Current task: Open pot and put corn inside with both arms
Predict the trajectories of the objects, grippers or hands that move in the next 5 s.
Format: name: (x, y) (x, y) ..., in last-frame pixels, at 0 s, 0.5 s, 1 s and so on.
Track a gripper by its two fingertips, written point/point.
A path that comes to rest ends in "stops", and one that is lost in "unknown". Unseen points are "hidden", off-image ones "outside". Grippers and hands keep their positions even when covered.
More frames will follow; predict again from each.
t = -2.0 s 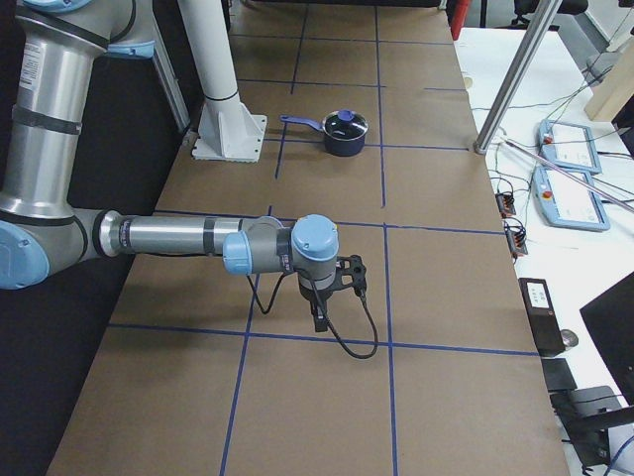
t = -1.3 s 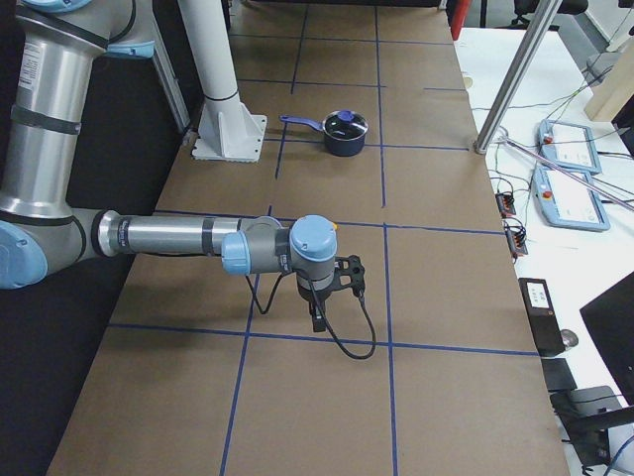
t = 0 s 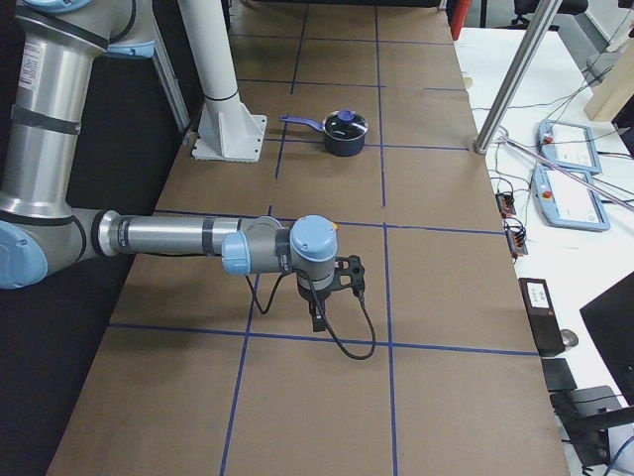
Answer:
glass lid with blue knob: (346, 124) (346, 124) (346, 124) (346, 124) (346, 124) (346, 124) (346, 124) (346, 120) (348, 107) (344, 97) (338, 90)
robot's left gripper: outside outside (347, 0)/(343, 7) (350, 37)/(348, 44) (331, 82)/(327, 94) (338, 101)/(336, 115) (343, 110)/(341, 124) (344, 114)/(343, 124) (347, 100)/(346, 109) (343, 76)/(340, 84) (338, 80)/(335, 88)

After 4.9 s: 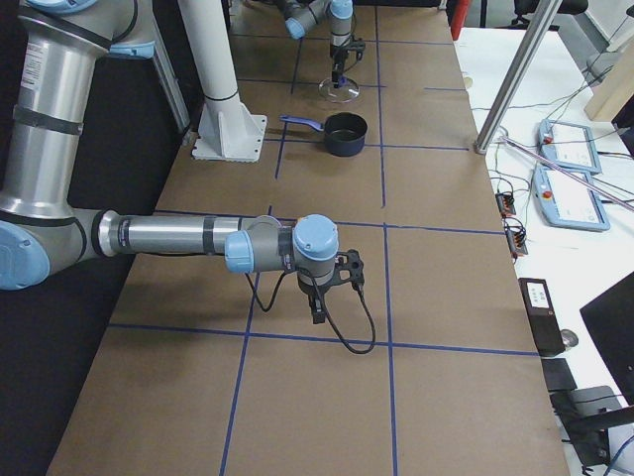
yellow corn cob: (317, 226) (317, 226) (317, 226) (317, 226) (317, 226) (317, 226) (318, 222) (325, 188) (331, 153) (338, 120) (339, 124)
robot's left gripper: (339, 78)/(336, 87) (336, 84)/(333, 93) (336, 84)/(333, 94) (344, 69)/(341, 81) (347, 37)/(344, 47) (348, 31)/(344, 42) (348, 31)/(344, 42) (348, 29)/(344, 39) (348, 22)/(344, 32) stops
robot's right gripper: (312, 283)/(317, 316) (311, 283)/(316, 315) (311, 280)/(316, 312) (315, 259)/(318, 290) (327, 220)/(324, 244) (321, 207)/(317, 230) (317, 217)/(313, 237) (317, 220)/(315, 229) (330, 159)/(327, 168) (338, 119)/(334, 126) (339, 120)/(334, 127)

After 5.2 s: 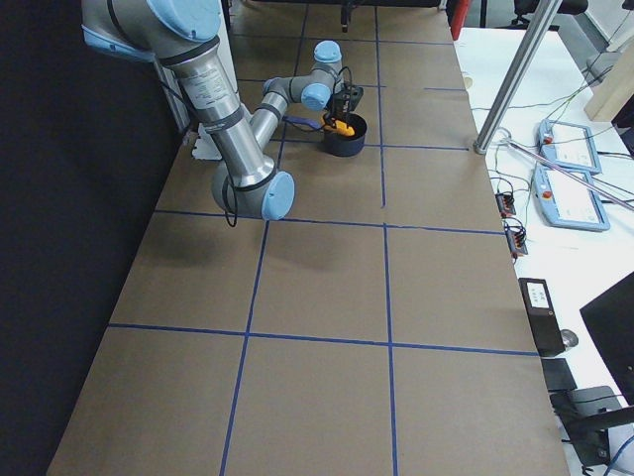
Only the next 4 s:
robot's left gripper: (348, 21)/(344, 31) (348, 19)/(343, 29) (359, 0)/(352, 10) outside outside outside outside stops
robot's right gripper: (340, 118)/(334, 128) (341, 123)/(332, 142) (345, 176)/(340, 200) (326, 262)/(329, 294) (321, 287)/(325, 320) (325, 281)/(330, 315) (319, 278)/(323, 312) (315, 277)/(318, 311) (313, 278)/(316, 312)

